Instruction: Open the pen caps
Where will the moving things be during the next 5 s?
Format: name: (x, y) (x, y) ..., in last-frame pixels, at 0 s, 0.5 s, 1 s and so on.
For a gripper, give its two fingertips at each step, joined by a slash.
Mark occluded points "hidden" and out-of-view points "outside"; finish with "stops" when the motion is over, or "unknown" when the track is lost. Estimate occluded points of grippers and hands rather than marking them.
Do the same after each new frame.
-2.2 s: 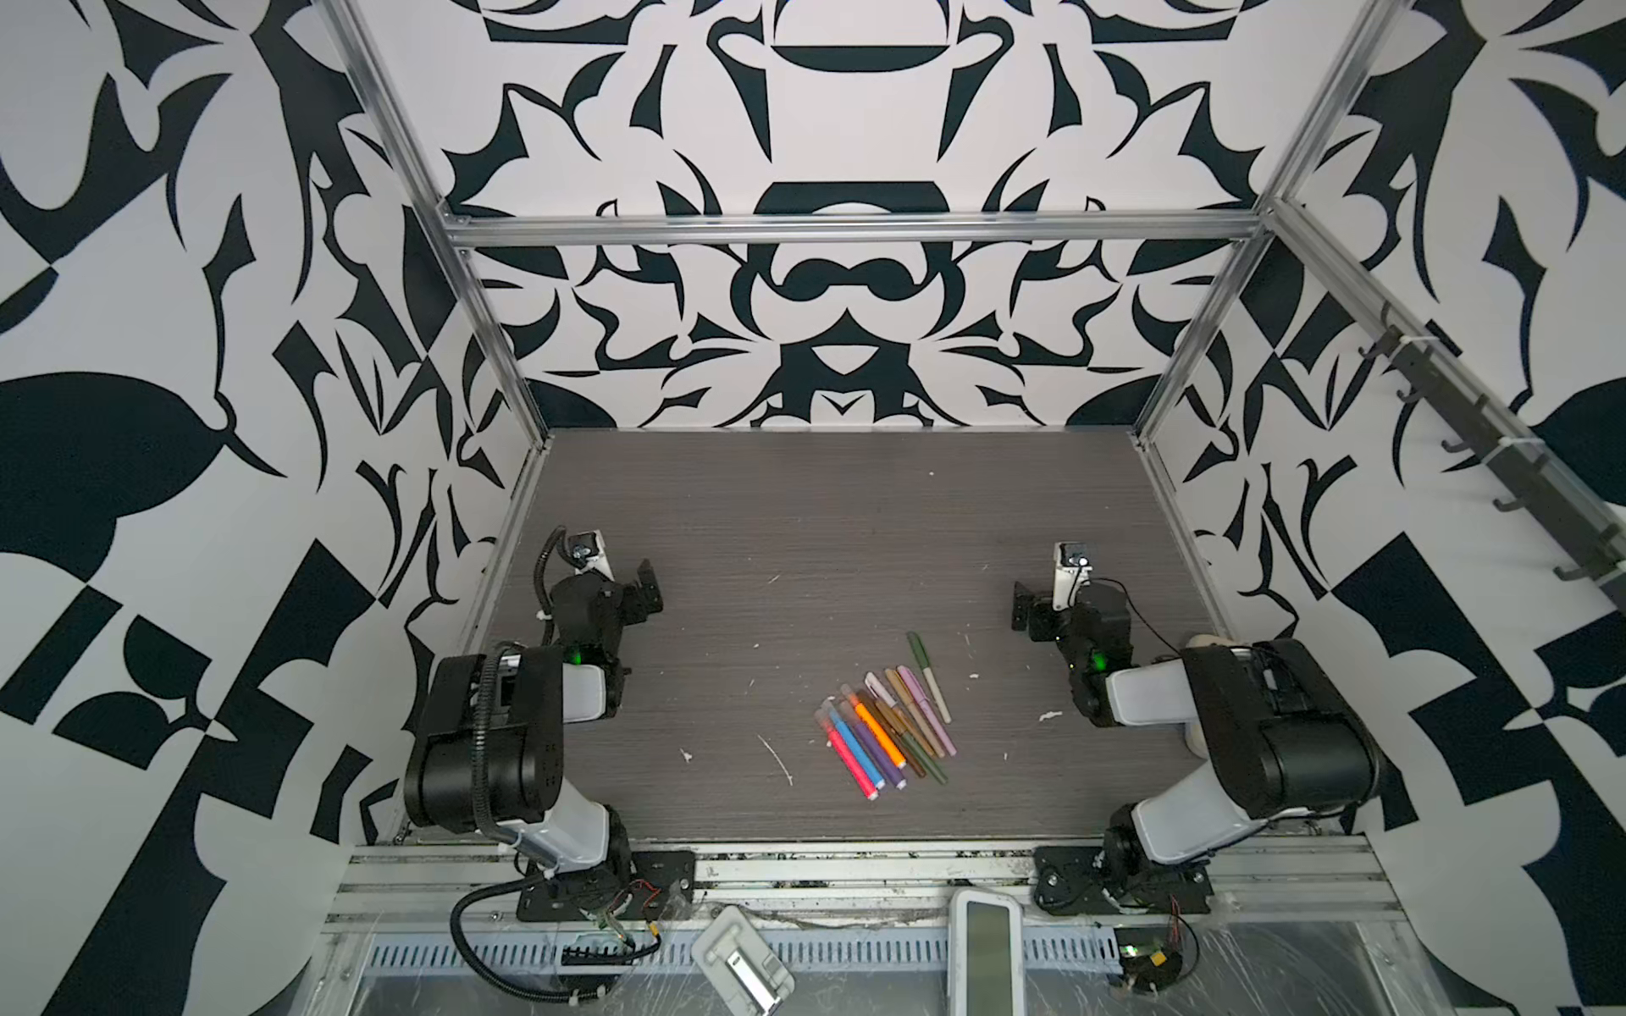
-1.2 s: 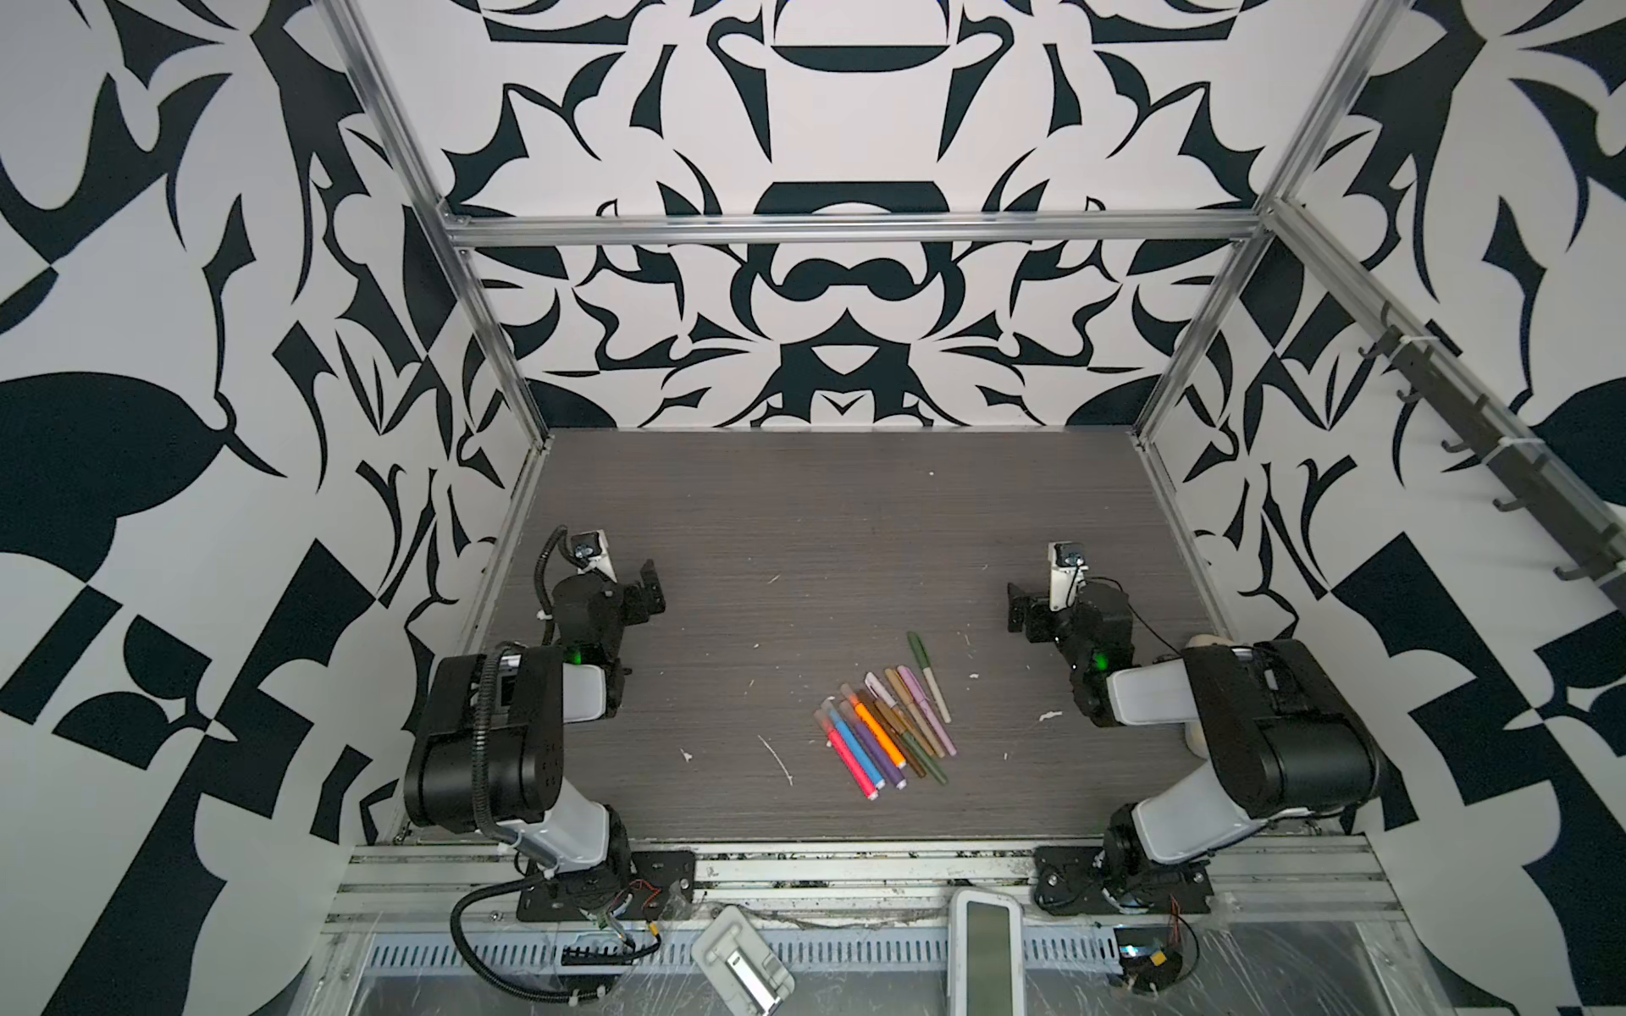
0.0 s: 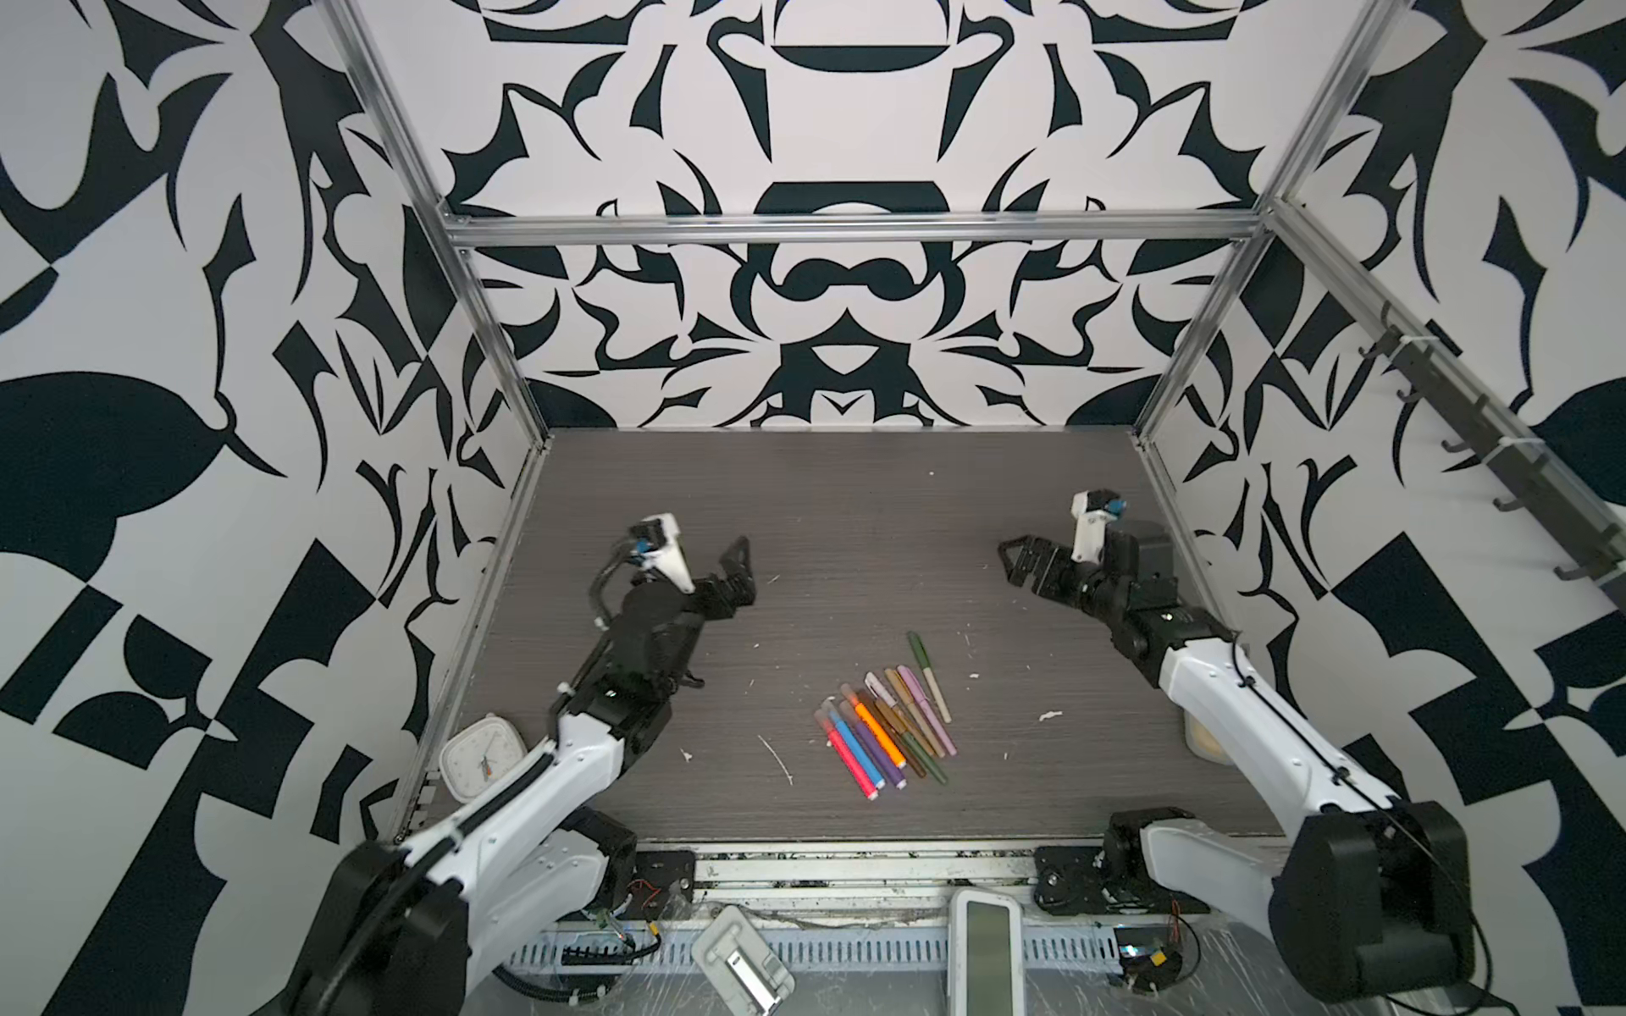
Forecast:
green pen cap: (917, 648) (917, 648) (917, 648) (917, 648) (917, 648) (915, 649) (915, 637) (907, 606) (866, 593) (848, 594) (840, 599)
beige pen body: (935, 686) (935, 686) (935, 686) (935, 686) (935, 686) (935, 686) (934, 673) (920, 645) (879, 635) (861, 637) (852, 644)
robot's left gripper: (677, 547)/(739, 537) (715, 560)/(780, 561) (694, 570)/(760, 565) (685, 578)/(749, 566) (704, 584)/(767, 576) (708, 576)/(771, 567) (722, 571)/(782, 562) (737, 574)/(788, 549) (798, 586)/(823, 570) (837, 607)/(861, 594) (853, 594)/(859, 591)
robot's right gripper: (1001, 546)/(1053, 564) (982, 635)/(1025, 666) (942, 660)/(1001, 666) (966, 701)/(989, 702) (945, 690)/(963, 687) (936, 696)/(950, 692) (943, 698)/(947, 696) (919, 657)/(923, 656) (874, 653)/(878, 653) (858, 653)/(861, 653) (852, 659)/(856, 658)

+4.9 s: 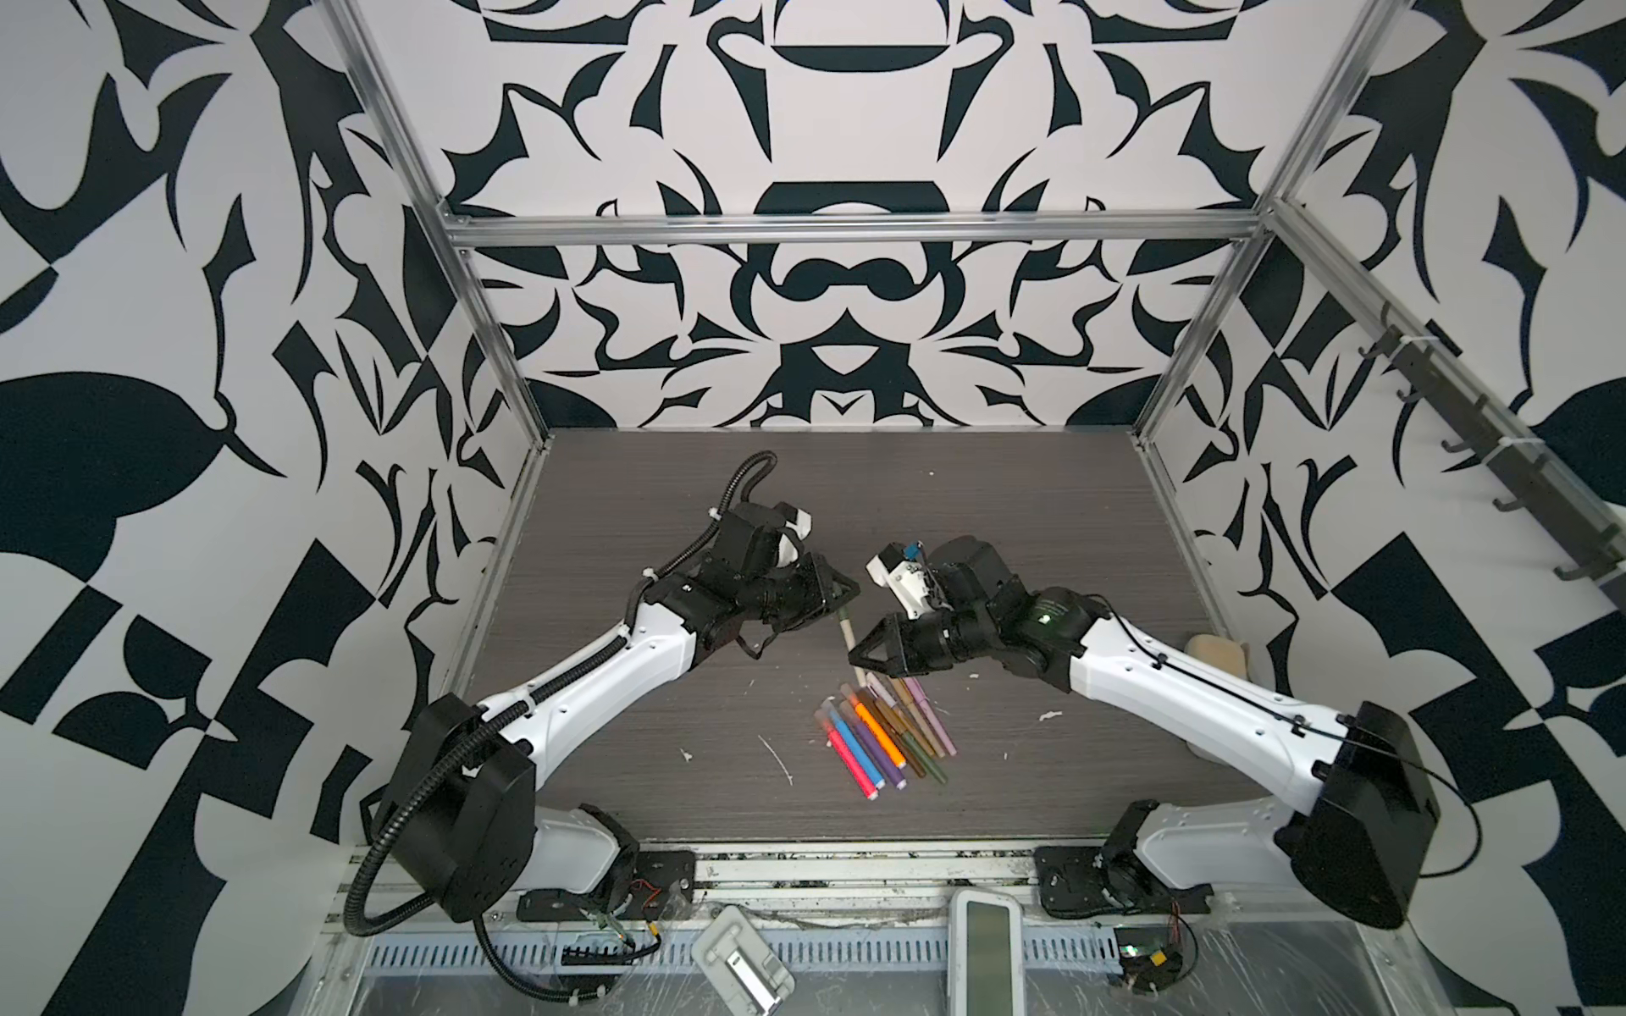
green pen cap: (838, 599) (838, 598) (839, 595) (827, 560) (813, 526) hidden hidden hidden hidden (783, 577) (783, 577)
beige pen body: (851, 643) (851, 644) (855, 638) (857, 634) (856, 632) hidden hidden hidden hidden hidden (955, 556)
robot's left gripper: (851, 594)/(858, 590) (849, 591)/(856, 588) (850, 588)/(856, 584) (854, 583)/(860, 579) (758, 501)/(764, 496) (775, 561)/(782, 560) (774, 567)/(783, 567) (770, 568)/(789, 567) (775, 571)/(795, 569) (778, 576)/(799, 573) (763, 581)/(788, 577)
robot's right gripper: (851, 658)/(854, 658) (845, 648)/(868, 645) (845, 655)/(854, 653) (857, 647)/(860, 647) (876, 704)/(879, 703) (955, 605)/(959, 605) (943, 583)/(947, 583) (949, 565)/(953, 565) (940, 568)/(961, 567) (936, 572)/(963, 570) (938, 554)/(976, 552)

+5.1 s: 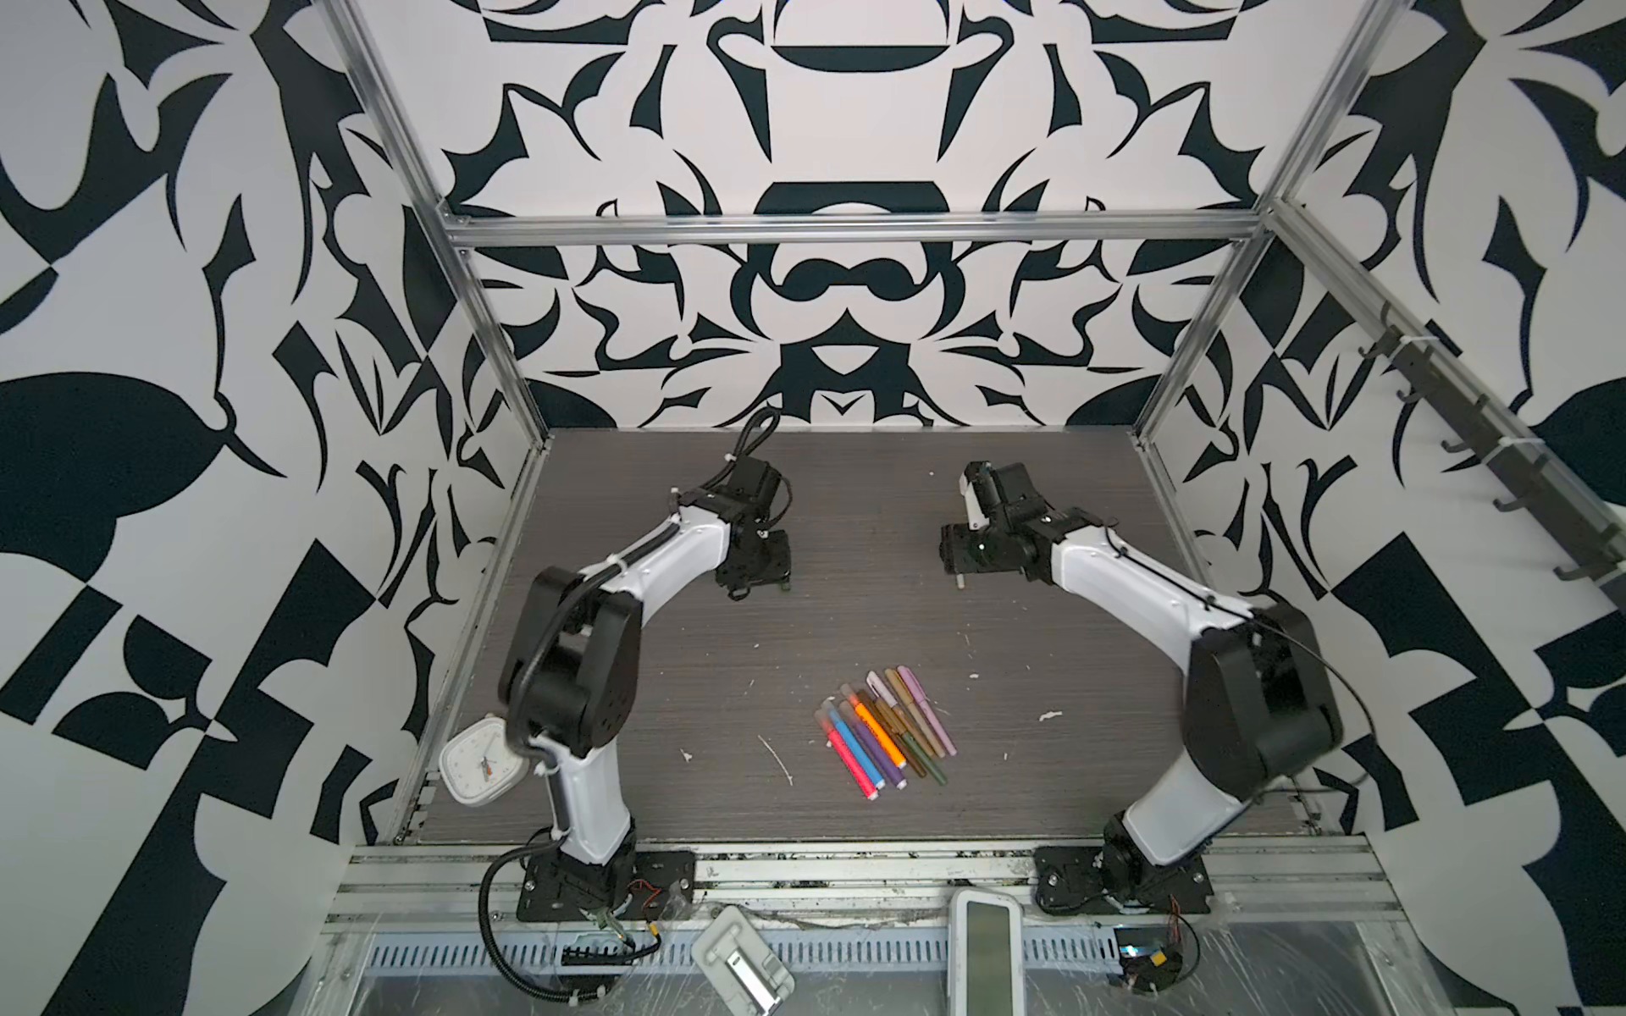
pink pen cap: (910, 681) (910, 681) (910, 681) (910, 681) (925, 655) (877, 651) (814, 646) (796, 645) (779, 636) stops
pink pen body: (932, 719) (932, 719) (932, 719) (932, 719) hidden hidden (833, 681) (819, 681) (801, 671) stops
robot's left gripper: (759, 578)/(787, 574) (746, 627)/(786, 627) (738, 623)/(779, 619) (738, 625)/(780, 621) (738, 626)/(781, 622) (746, 621)/(784, 616) (768, 631)/(795, 625) (775, 630)/(800, 625) (777, 619)/(789, 615) stops
robot's right gripper: (939, 553)/(977, 550) (933, 732)/(958, 720) (944, 732)/(964, 726) (936, 731)/(949, 727) (937, 709)/(942, 709) (897, 698)/(901, 696) (843, 696)/(846, 694) (815, 685)/(818, 683) (801, 679)/(805, 677) (802, 677)/(806, 675) (799, 665)/(803, 663)

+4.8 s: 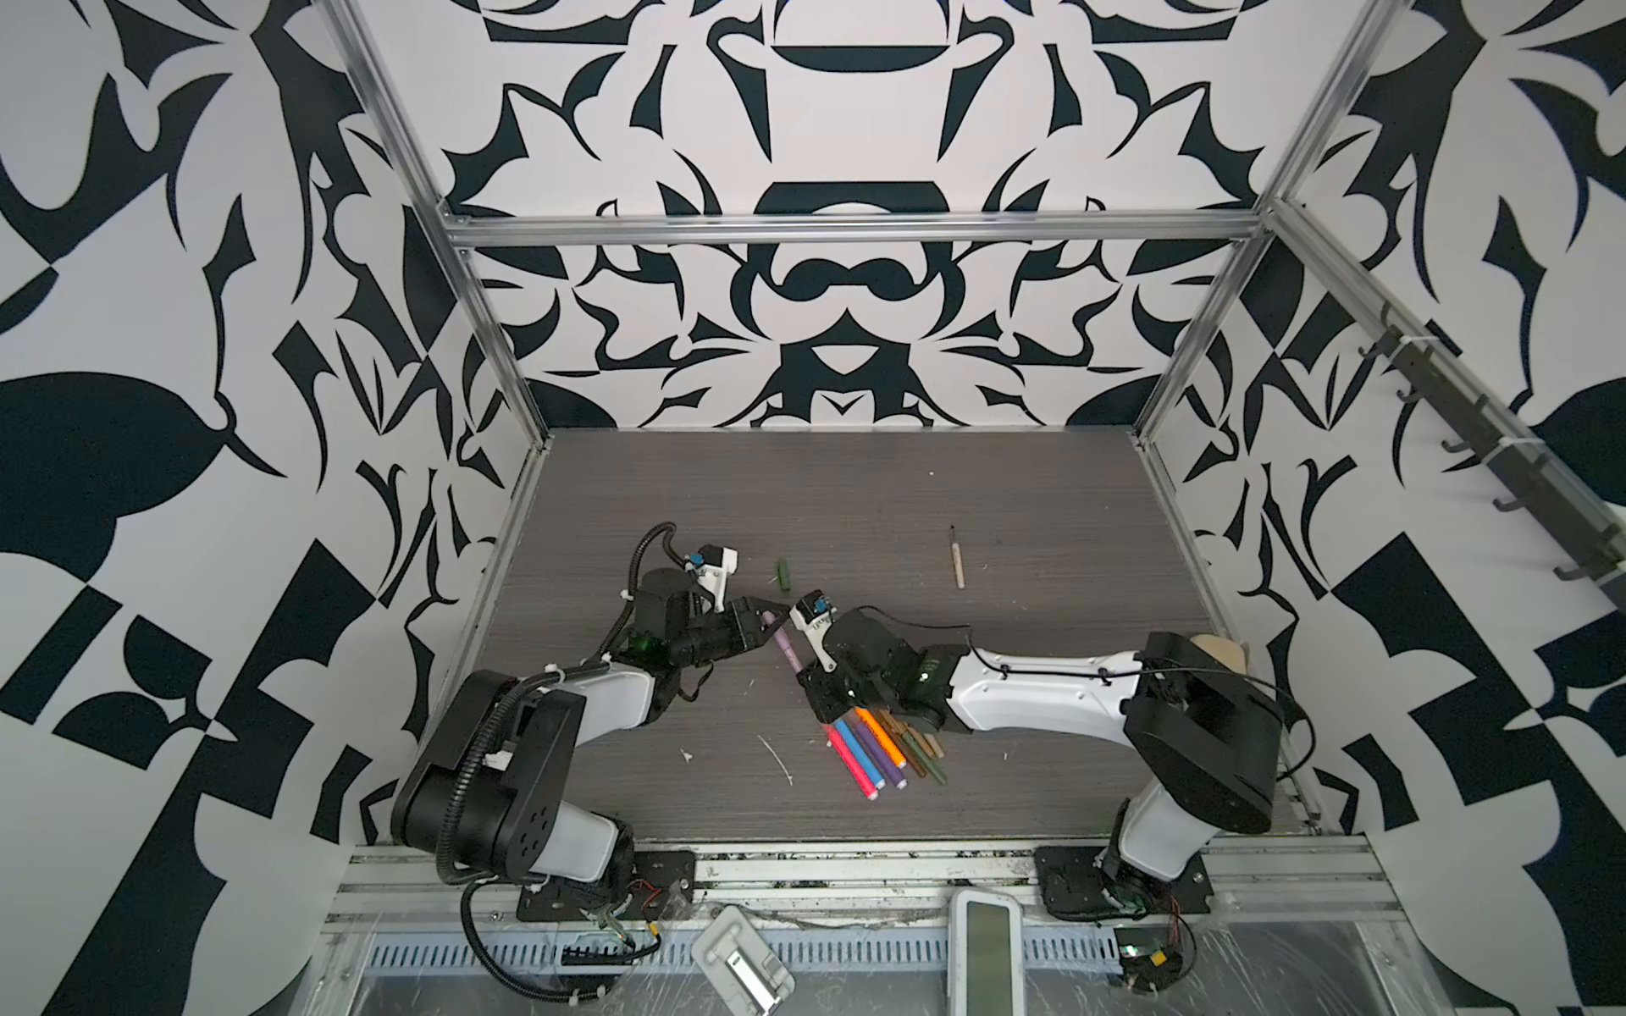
pink pen cap: (777, 632) (779, 623) (780, 622) (780, 627) (780, 632) (780, 632) (778, 630) (777, 630) (747, 518) (737, 544) (751, 567)
pink pen body: (800, 671) (800, 661) (800, 661) (800, 665) (800, 670) (800, 671) (796, 669) (795, 668) (816, 709) (884, 671) (968, 612)
robot's left gripper: (781, 616)/(791, 612) (783, 619)/(796, 614) (780, 618)/(794, 612) (779, 619)/(795, 611) (782, 620)/(789, 616) (786, 617)/(789, 615) (785, 618)/(789, 616) (786, 617)/(789, 615) (754, 513)/(758, 510) (740, 538)/(746, 535) (763, 580)/(770, 578)
robot's right gripper: (801, 675)/(805, 673) (796, 656)/(800, 654) (800, 667)/(804, 665) (800, 669)/(804, 666) (796, 674)/(799, 671) (800, 671)/(804, 669) (785, 669)/(795, 664) (791, 669)/(793, 668) (820, 728)/(824, 726) (884, 691)/(888, 689) (1009, 588)/(1014, 589)

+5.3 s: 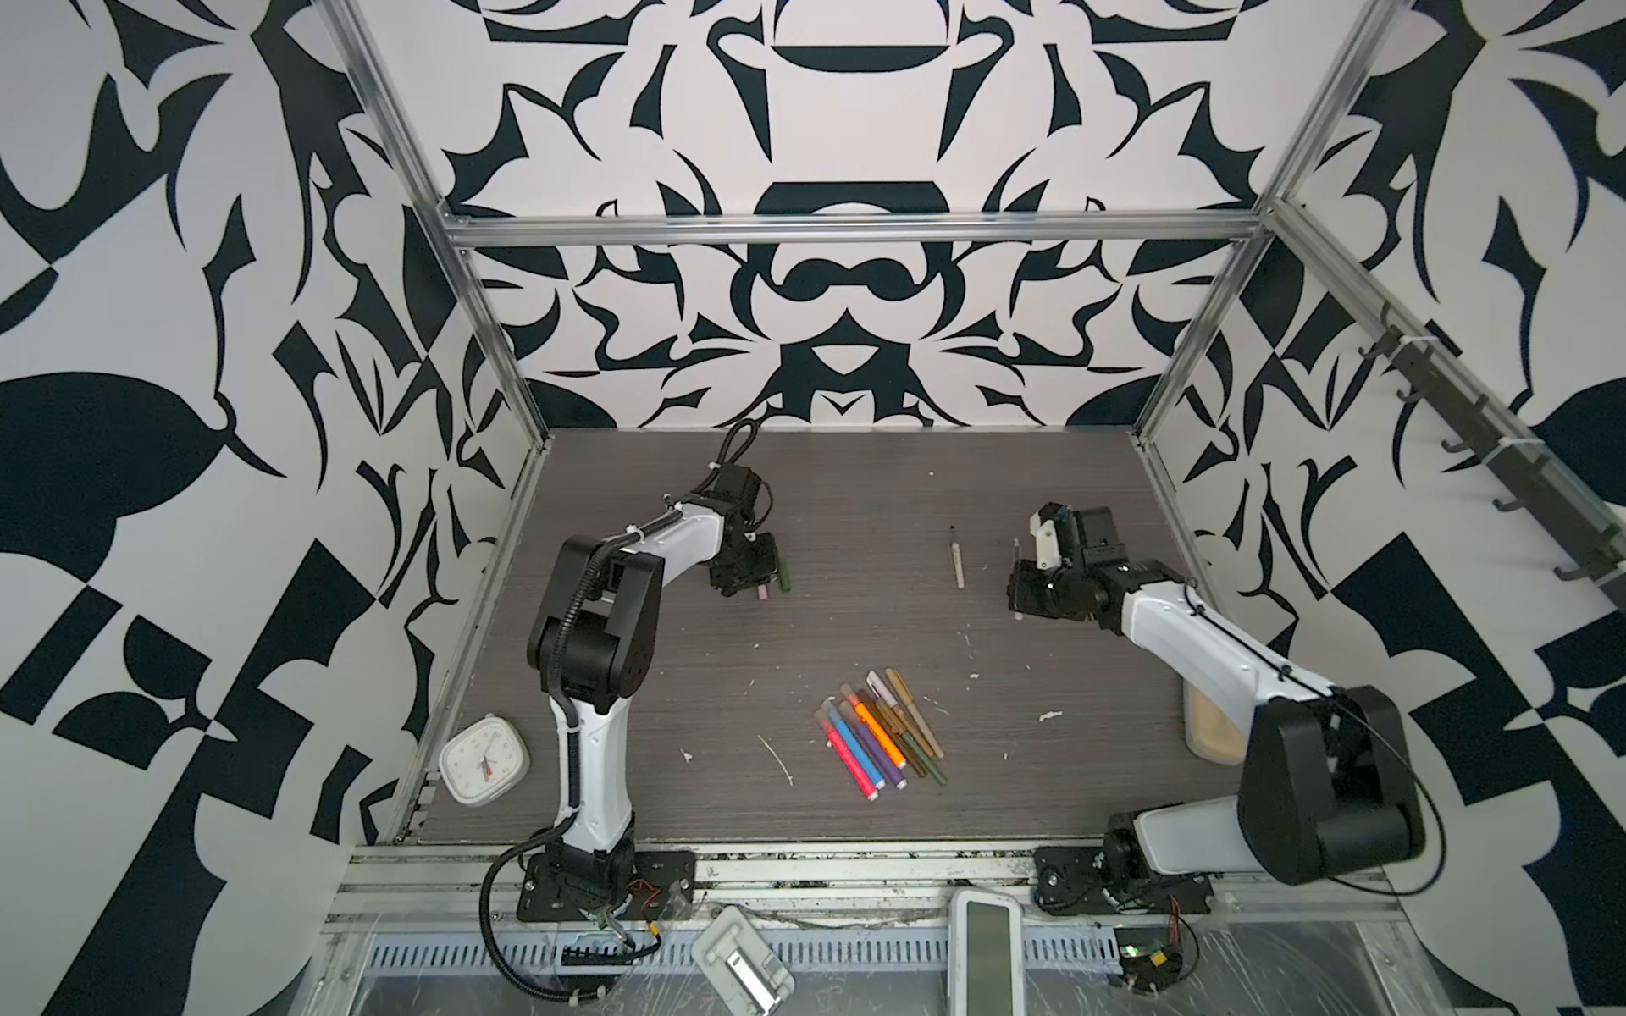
pink pen body: (1019, 577) (1004, 571) (996, 571) (996, 571) (996, 571) (990, 565) (985, 559) (982, 555) (981, 554) (965, 556) (950, 559)
robot's left gripper: (760, 581)/(769, 578) (763, 575)/(779, 570) (766, 574)/(783, 569) (768, 574)/(784, 569) (770, 572)/(787, 567) (766, 546)/(783, 540) (734, 646)/(748, 640) (741, 620)/(754, 614) stops
robot's right gripper: (1009, 590)/(1013, 591) (996, 580)/(999, 580) (989, 583)/(992, 584) (989, 582)/(993, 583) (989, 582)/(993, 583) (984, 571)/(987, 572) (977, 567)/(981, 568) stops

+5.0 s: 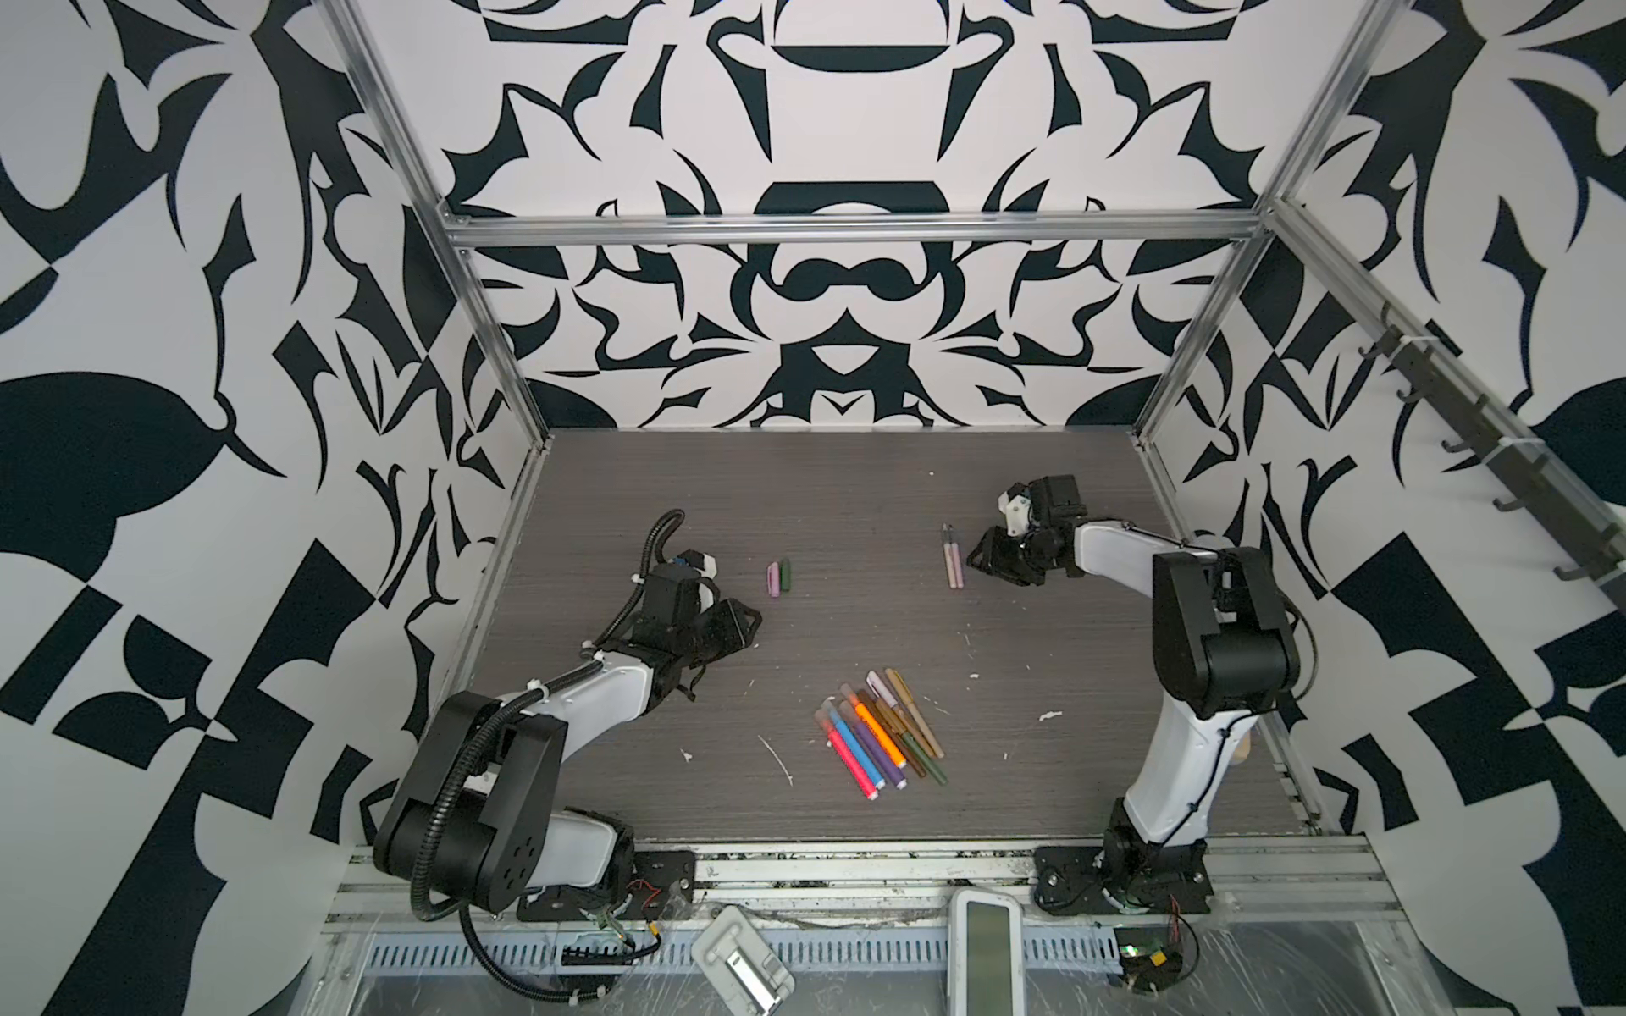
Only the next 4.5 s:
robot's right gripper: (968, 560)/(985, 566) (909, 669)/(926, 663) (934, 734)/(946, 729) (932, 728)/(947, 724) (927, 730)/(942, 725) (921, 729)/(935, 724) (939, 723)/(954, 719) (925, 717)/(940, 713) (931, 742)/(948, 738) (933, 736)/(942, 734)

